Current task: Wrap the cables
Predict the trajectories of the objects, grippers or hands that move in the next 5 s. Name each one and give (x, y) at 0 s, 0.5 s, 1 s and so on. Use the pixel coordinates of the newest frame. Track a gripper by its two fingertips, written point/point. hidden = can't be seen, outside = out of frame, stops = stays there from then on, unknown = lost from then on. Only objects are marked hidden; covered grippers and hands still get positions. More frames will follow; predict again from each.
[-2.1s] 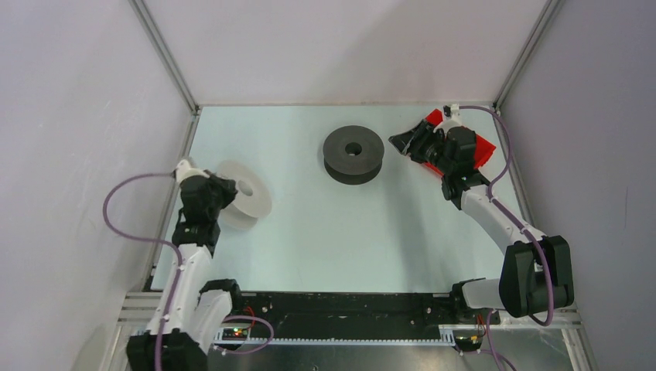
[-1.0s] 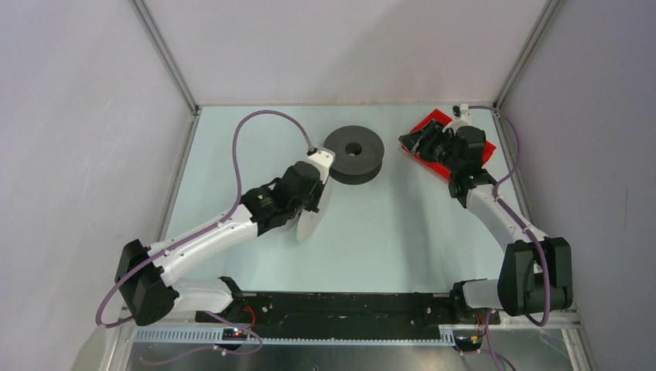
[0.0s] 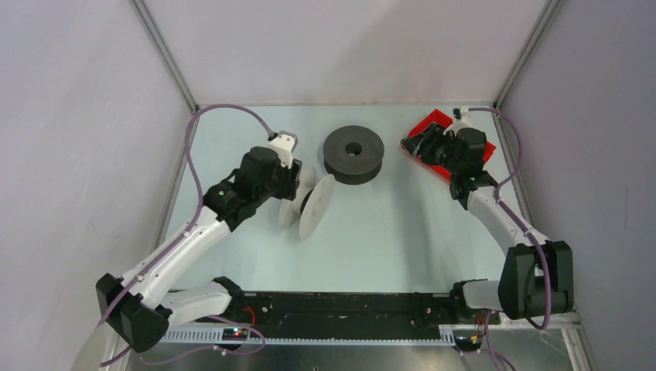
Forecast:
thin red wire: hidden hidden hidden hidden hidden (405, 90) (387, 154) (372, 213) (375, 210) (377, 205) (381, 200)
robot's left gripper: (281, 176)/(298, 182) (297, 188)/(299, 189) (296, 193)/(296, 193) (295, 194)/(295, 194) (294, 193)/(294, 193) (288, 191)/(288, 191) (278, 189)/(278, 189) (280, 190)/(281, 190) (282, 187)/(285, 188) (301, 196)/(301, 196) (309, 194)/(311, 199)
robot's right gripper: (403, 141)/(414, 145) (415, 139)/(428, 141) (433, 128)/(444, 125) (433, 133)/(442, 129) (434, 132)/(434, 132) (424, 93)/(424, 93) (409, 106)/(409, 106) (383, 195)/(383, 195) (383, 187)/(383, 187) stops

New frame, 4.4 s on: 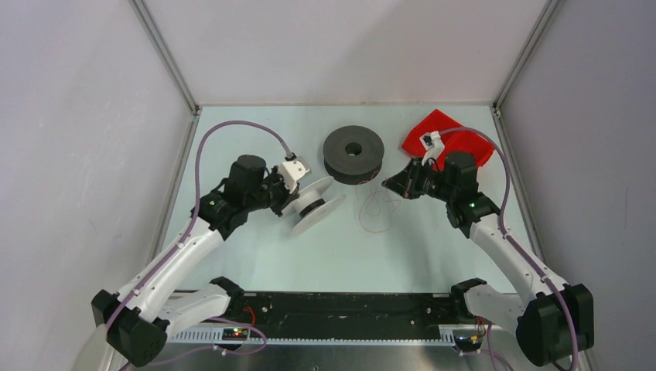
white spool: (313, 205) (316, 205) (319, 204) (323, 204) (321, 198) (319, 199) (316, 202) (316, 201) (318, 199) (322, 196) (327, 193)
thin red wire: (376, 206) (381, 201) (386, 195) (390, 190) (394, 187) (395, 186) (394, 186) (373, 201) (366, 210) (368, 205) (372, 195)
robot's left gripper: (299, 195)/(299, 195) (309, 194)/(311, 199) (306, 190)/(309, 198) (306, 182)/(309, 189) (303, 181)/(307, 189) (300, 179)/(306, 188) (299, 164)/(306, 175) (333, 157)/(339, 176) (364, 176)/(365, 192) (368, 187)/(368, 187) (363, 189)/(363, 189)
robot's right gripper: (383, 183)/(383, 183) (382, 184)/(382, 184) (388, 181)/(388, 181) (402, 171)/(402, 171) (409, 166)/(409, 166) (408, 166)/(408, 166) (406, 168)/(406, 168) (386, 178)/(386, 178) (376, 188)/(376, 188) (371, 184)/(376, 179) (386, 158)/(394, 156)

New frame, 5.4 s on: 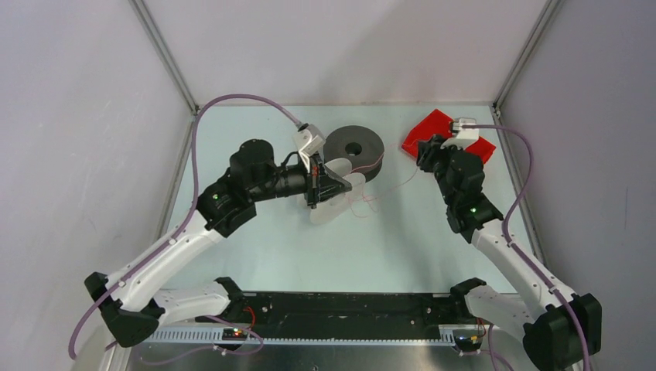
thin red wire: (374, 189) (377, 158) (340, 159) (332, 174) (334, 195) (338, 197) (339, 204) (341, 203) (341, 204) (345, 215) (366, 217)
robot's left gripper: (352, 186)/(352, 186) (337, 165)/(337, 165) (312, 151)/(312, 151) (317, 154)/(317, 154) (319, 172)/(319, 172) (326, 176)/(326, 176) (334, 173)/(334, 173) (335, 173)/(335, 173) (335, 174)/(335, 174) (321, 181)/(326, 198) (318, 156)/(325, 174)
robot's right gripper: (420, 141)/(428, 142) (439, 140)/(446, 141) (473, 140)/(482, 143) (413, 142)/(424, 141) (382, 159)/(392, 164) (365, 159)/(370, 169) (350, 157)/(352, 170) (351, 162)/(355, 175) (351, 161)/(355, 174) (366, 142)/(366, 142) (375, 170)/(375, 170)

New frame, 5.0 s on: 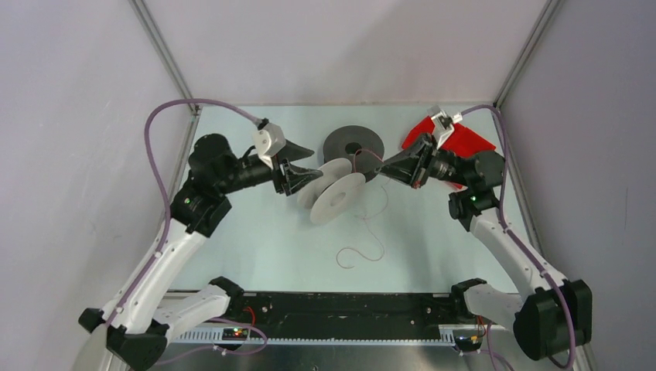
thin red wire: (366, 216) (368, 225) (370, 228) (371, 224) (371, 218) (372, 212) (359, 233) (360, 236) (360, 236) (361, 236) (370, 220)
robot's left gripper: (315, 154)/(323, 172) (344, 191)/(343, 210) (353, 197)/(353, 209) (355, 191)/(356, 199) (361, 188)/(363, 201) (363, 190)/(363, 190) (331, 172)/(331, 172) (326, 187)/(326, 187) (325, 186)/(325, 186) (325, 187)/(325, 187) (317, 177)/(323, 185)
robot's right gripper: (375, 166)/(375, 166) (378, 188)/(378, 188) (379, 187)/(379, 187) (383, 178)/(383, 178) (383, 177)/(383, 177) (388, 170)/(388, 170) (393, 167)/(400, 159) (343, 172)/(348, 161) (329, 181)/(333, 173) (328, 179)/(328, 179) (344, 167)/(344, 167)

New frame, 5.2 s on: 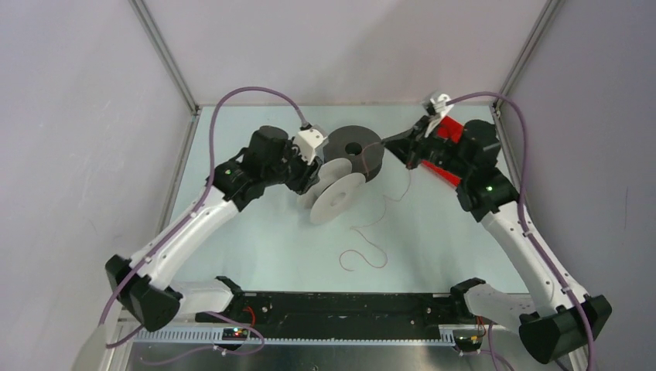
white spool: (331, 191) (331, 191) (333, 194) (335, 202) (335, 212) (337, 212) (340, 211) (341, 210) (339, 209) (342, 205) (343, 201)
thin red wire: (375, 212) (423, 191) (429, 189) (410, 201) (410, 213) stops
robot's left gripper: (308, 169)/(319, 179) (306, 171)/(316, 181) (312, 178)/(314, 180) (317, 191)/(317, 191) (314, 196)/(318, 203) (307, 177)/(316, 189) (318, 179)/(328, 192) (322, 180)/(329, 188) (324, 182)/(330, 188) stops
robot's right gripper: (382, 141)/(382, 141) (469, 78)/(469, 78) (421, 109)/(421, 109) (377, 147)/(377, 147) (342, 173)/(342, 173) (333, 179)/(333, 179) (333, 175)/(333, 175) (340, 174)/(340, 174) (344, 173)/(344, 173) stops

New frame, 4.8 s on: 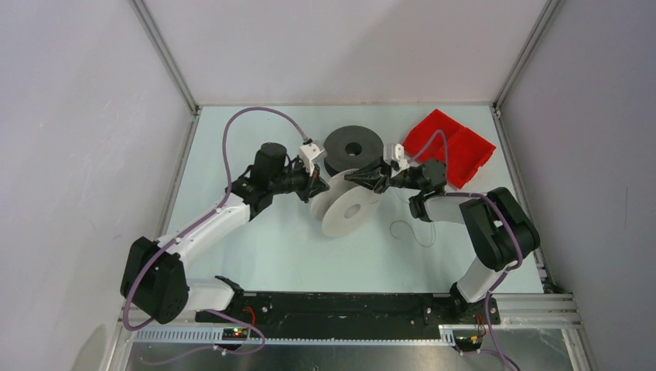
white spool: (345, 202) (329, 197) (307, 191) (301, 185) (303, 179) (301, 170) (287, 153) (265, 138) (253, 133) (264, 145) (276, 157)
thin red wire: (410, 213) (404, 211) (394, 208) (378, 205) (371, 203) (364, 203) (353, 203) (331, 207) (316, 208) (308, 210) (301, 213)
robot's left gripper: (329, 186)/(329, 186) (304, 182)/(304, 182) (285, 177)/(285, 177) (278, 169)/(278, 169) (276, 160)/(276, 160) (270, 149)/(270, 149) (256, 134)/(256, 134) (228, 122)/(228, 122) (216, 121)/(216, 121) (221, 120)/(221, 120) (256, 145)/(256, 145)
robot's right gripper: (344, 176)/(344, 175) (363, 157)/(365, 148) (354, 170)/(361, 159) (344, 185)/(347, 171) (334, 198)/(335, 183) (332, 196)/(335, 185) (330, 209)/(330, 209) (324, 217)/(324, 217) (322, 229)/(322, 229) (318, 235)/(318, 235) (298, 220)/(298, 220)

